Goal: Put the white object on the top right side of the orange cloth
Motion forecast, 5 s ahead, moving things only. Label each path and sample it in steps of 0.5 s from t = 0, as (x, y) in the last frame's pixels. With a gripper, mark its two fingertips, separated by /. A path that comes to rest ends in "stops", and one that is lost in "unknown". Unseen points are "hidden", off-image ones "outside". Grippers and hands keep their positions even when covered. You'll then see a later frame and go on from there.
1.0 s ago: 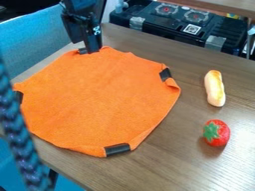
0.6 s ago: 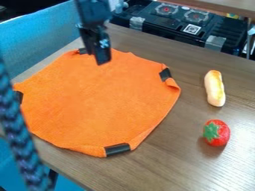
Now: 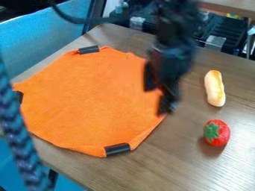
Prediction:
white ball-shaped object: hidden hidden hidden hidden hidden hidden (159, 168) (136, 116) (125, 76) (134, 70) (143, 75)
black robot gripper: (150, 90)/(164, 115) (214, 118)/(236, 154) (245, 141)/(254, 181) (222, 172)/(245, 187) (198, 188)/(229, 190) (174, 181)/(203, 190) (149, 159)/(177, 171) (123, 115)/(151, 122) (111, 80)/(137, 83) (121, 75)/(146, 76) (127, 73)/(155, 75)

